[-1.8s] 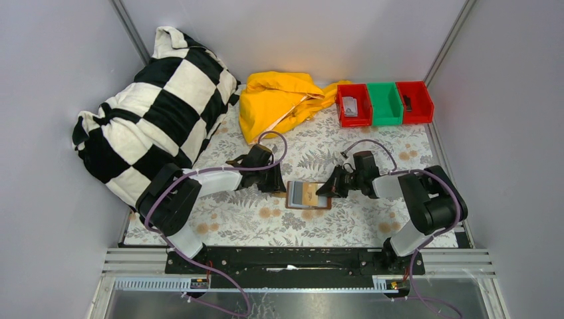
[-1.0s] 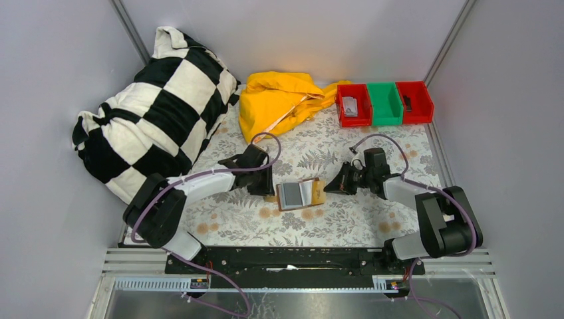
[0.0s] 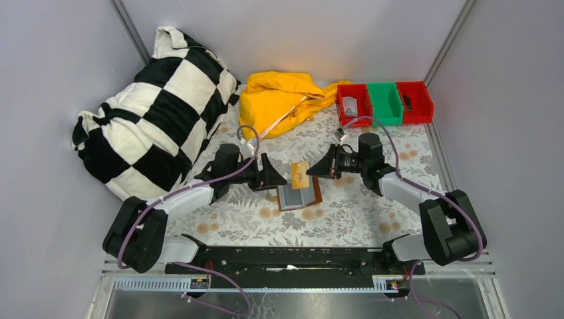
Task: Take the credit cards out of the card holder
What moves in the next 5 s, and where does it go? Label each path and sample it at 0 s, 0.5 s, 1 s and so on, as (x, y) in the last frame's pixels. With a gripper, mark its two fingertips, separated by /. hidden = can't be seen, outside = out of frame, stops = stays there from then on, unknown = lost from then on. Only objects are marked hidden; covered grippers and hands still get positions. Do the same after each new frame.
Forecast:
gold credit card: (300, 175) (294, 175) (293, 174) (293, 175) (293, 175) (317, 154) (374, 120) (395, 106) (386, 109) (380, 118) (376, 128)
red bin: (354, 105) (354, 105) (354, 105) (354, 105) (354, 105) (354, 105) (354, 105) (354, 105) (354, 105) (353, 112) (349, 122)
green bin: (385, 104) (385, 104) (385, 104) (385, 104) (385, 104) (385, 104) (385, 104) (385, 104) (385, 104) (385, 112) (382, 122)
red bin: (415, 102) (415, 102) (415, 102) (415, 102) (415, 102) (415, 102) (415, 102) (415, 102) (415, 102) (416, 111) (414, 123)
robot's left gripper: (278, 186)/(287, 182) (285, 176)/(289, 174) (288, 174)/(288, 174) (288, 175)/(288, 175) (288, 175)/(288, 175) (274, 167)/(281, 165) (265, 169)/(275, 167) (265, 171)/(276, 169) stops
robot's right gripper: (307, 172)/(307, 172) (300, 172)/(300, 172) (299, 172)/(299, 172) (297, 171)/(299, 175) (295, 174)/(295, 175) (331, 132)/(331, 132) (387, 110)/(387, 110) (400, 81)/(400, 81) (387, 100)/(387, 100) (381, 114)/(381, 114) (375, 128)/(375, 128)

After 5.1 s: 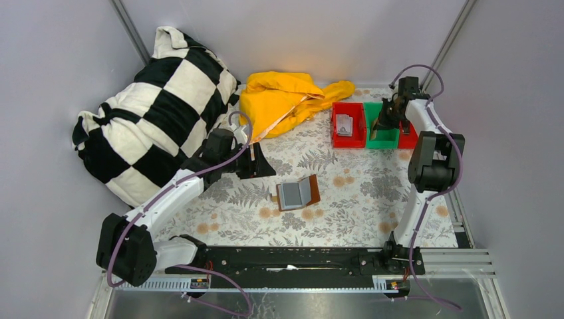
robot's left gripper: (264, 174)/(276, 172) (263, 175)/(275, 173) (263, 176)/(276, 174) (263, 175)/(276, 173) (266, 188)/(280, 185) (266, 189)/(279, 185) (282, 193)/(291, 190) (284, 194)/(290, 192) (283, 198)/(285, 197) stops
robot's right gripper: (375, 128)/(375, 128) (375, 121)/(375, 121) (372, 126)/(377, 127) (383, 104)/(401, 107) (312, 176)/(323, 175) (291, 191)/(296, 191) (296, 193)/(301, 193) (299, 193)/(304, 193) (297, 194)/(299, 195) (299, 195)/(299, 195) (301, 196)/(302, 196)

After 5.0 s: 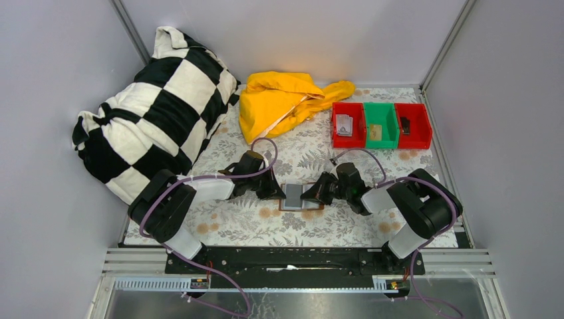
brown card holder: (301, 197) (301, 197) (294, 197) (292, 197) (290, 198) (290, 198) (290, 199) (289, 198) (282, 195) (267, 189) (267, 189)
black credit card: hidden hidden hidden hidden hidden hidden hidden (300, 198) (293, 193) (275, 187) (275, 187)
robot's left gripper: (285, 197)/(285, 197) (285, 197)/(285, 197) (279, 199)/(279, 199) (278, 194)/(278, 194) (281, 194)/(281, 194) (287, 194)/(287, 194) (288, 194)/(288, 194) (290, 194)/(290, 194) (275, 186)/(275, 186) (271, 183)/(278, 182) (258, 181)/(265, 179)
robot's right gripper: (301, 196)/(302, 196) (301, 195)/(301, 195) (302, 187)/(303, 188) (303, 189)/(304, 189) (305, 196)/(306, 196) (304, 196)/(305, 196) (304, 196)/(305, 196) (304, 196)/(306, 196) (310, 188)/(314, 188) (303, 186)/(306, 186) (281, 184)/(286, 185)

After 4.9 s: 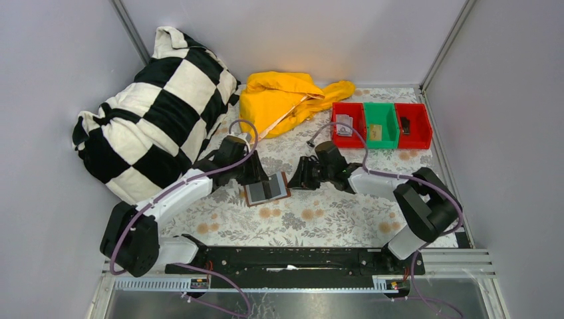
robot's left gripper: (261, 180)/(268, 179) (263, 186)/(270, 183) (266, 193)/(272, 190) (264, 191)/(273, 188) (260, 184)/(270, 181) (261, 180)/(273, 176) (262, 181)/(274, 177) (264, 181)/(271, 179) (266, 181)/(266, 181) (265, 185)/(265, 185) (261, 188)/(261, 188)
robot's right gripper: (287, 185)/(292, 186) (274, 181)/(279, 182) (277, 185)/(281, 185) (278, 185)/(281, 185) stops

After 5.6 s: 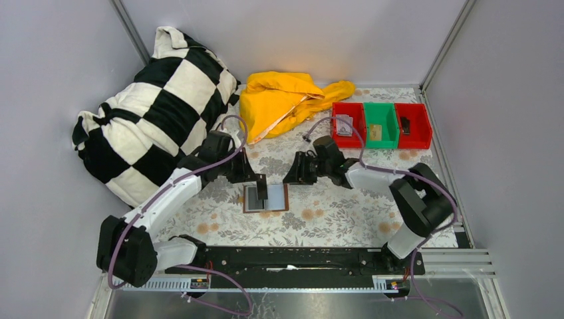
black credit card: (262, 187) (269, 185) (277, 183) (282, 181) (326, 149) (371, 123) (397, 109) (412, 104) (409, 116) (407, 125) (406, 127)
robot's left gripper: (258, 179)/(258, 179) (271, 173)/(271, 173) (275, 171)/(275, 171) (275, 172)/(275, 172) (259, 168)/(273, 168) (254, 171)/(270, 171) (252, 176)/(269, 176) (255, 179)/(271, 180) stops
robot's right gripper: (283, 180)/(290, 181) (290, 173)/(298, 173) (289, 176)/(288, 179) (281, 181)/(281, 181) (318, 143)/(318, 143) (371, 123)/(371, 123) (406, 94)/(406, 94) (416, 105)/(416, 105) (409, 119)/(409, 119) (403, 125)/(406, 126) (409, 120)/(418, 123)

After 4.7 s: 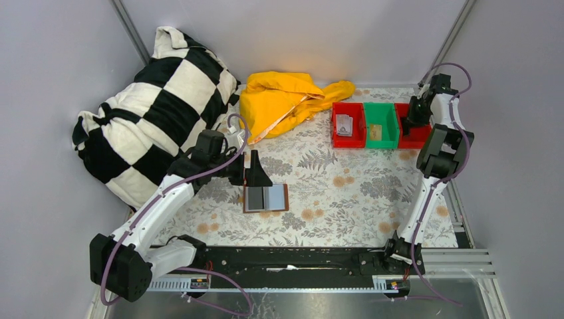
robot's left gripper: (258, 182)/(272, 183) (255, 182)/(271, 184) (240, 186)/(260, 183) (232, 184)/(254, 179) (243, 192)/(261, 187) (245, 196)/(257, 191) (245, 199)/(252, 196) (246, 201)/(252, 198) (248, 200)/(252, 198) stops
robot's right gripper: (404, 125)/(409, 126) (419, 108)/(429, 110) (340, 99)/(351, 97) (274, 172)/(285, 169) (273, 188)/(282, 189) (267, 190)/(272, 191) (265, 195)/(270, 196) (262, 196)/(265, 197) stops

